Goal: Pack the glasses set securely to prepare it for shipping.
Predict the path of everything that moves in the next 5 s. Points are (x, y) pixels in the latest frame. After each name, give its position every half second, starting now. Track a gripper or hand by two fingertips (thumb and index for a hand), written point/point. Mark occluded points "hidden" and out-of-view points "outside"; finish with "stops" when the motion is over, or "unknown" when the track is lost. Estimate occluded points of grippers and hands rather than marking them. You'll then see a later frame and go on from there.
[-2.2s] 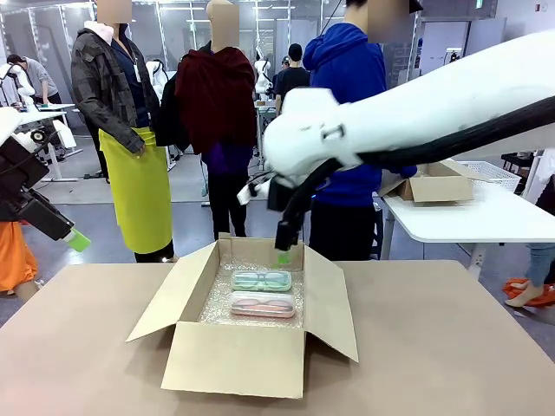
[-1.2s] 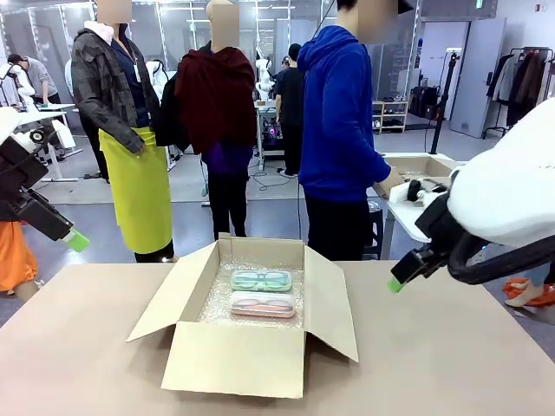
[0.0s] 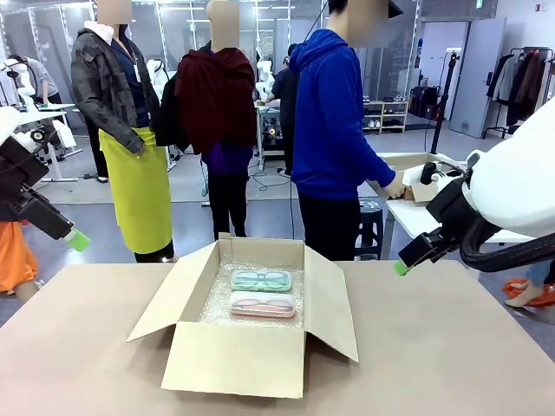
left gripper: (87, 246)/(82, 244) (116, 222)/(95, 238) (131, 235)/(112, 259) (140, 242)/(122, 271) (139, 242)/(122, 272) (143, 250)/(129, 280) (151, 263)/(142, 293) (162, 273)/(153, 304) (163, 279)/(156, 306) (160, 281)/(156, 297) (160, 281)/(156, 287)

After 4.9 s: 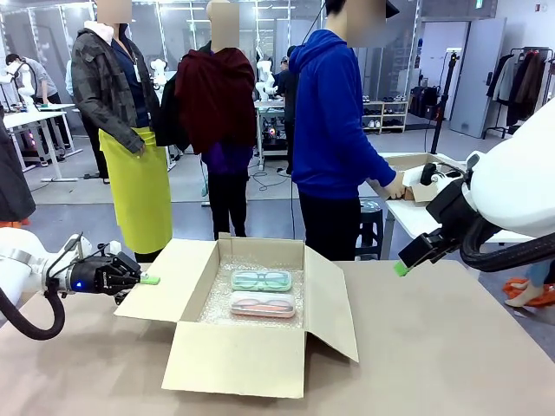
cardboard box with glasses cases: (245, 311) (246, 311) (202, 311) (145, 308) (97, 302) (92, 301) stops
green glasses case: (261, 280) (262, 280) (228, 280) (178, 278) (133, 273) (129, 273) stops
pink glasses case: (262, 304) (264, 304) (225, 305) (172, 303) (124, 297) stops
cardboard box with only bubble wrap: (419, 178) (419, 178) (419, 178) (418, 177) (421, 164) (409, 154) (368, 172) (330, 192) (307, 219) (284, 247) (277, 271)
left gripper: (160, 281)/(156, 287) (160, 281)/(157, 286) (119, 278)/(116, 283) (62, 271)/(59, 276) (10, 264)/(7, 269) (5, 263)/(2, 271) (4, 261)/(1, 276) (4, 253)/(0, 272) (13, 225)/(1, 227) (21, 197)/(2, 183) (41, 225)/(28, 206)
hand on the left: (405, 174)/(406, 185) (405, 174)/(406, 185) (404, 174)/(405, 184) (402, 173)/(403, 182) (396, 160)/(398, 170) (367, 149)/(368, 162) (309, 166)/(305, 184) (262, 180)/(253, 201) (258, 185)/(246, 198) (253, 190)/(239, 196) (248, 207)/(232, 213)
hand on the right: outside outside outside outside outside outside outside (359, 160)/(372, 162) (336, 179)/(350, 180) (312, 198)/(329, 198) (312, 212)/(326, 216)

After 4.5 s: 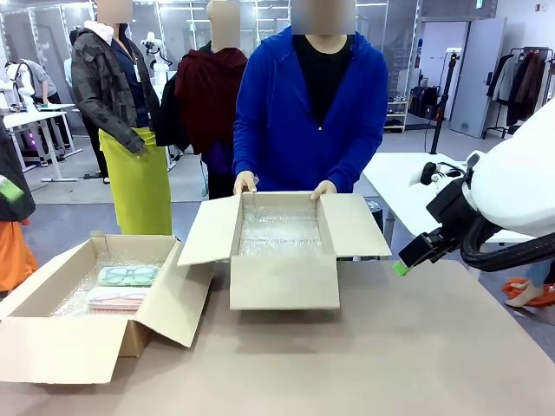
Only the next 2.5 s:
cardboard box with only bubble wrap: (284, 247) (277, 271) (271, 294) (267, 309) stops
left gripper: (21, 197)/(2, 183) (41, 225)/(28, 206) (61, 253)/(54, 230) (74, 270)/(70, 244) stops
hand on the left: (253, 190)/(239, 196) (248, 207)/(232, 213) (242, 224)/(225, 231) (254, 235)/(238, 241) (292, 236)/(281, 242) (330, 237)/(324, 244)
hand on the right: (312, 198)/(329, 198) (312, 212)/(326, 216) (312, 226)/(323, 234) (320, 230)/(327, 238) (338, 219)/(344, 224) (356, 207)/(361, 209)

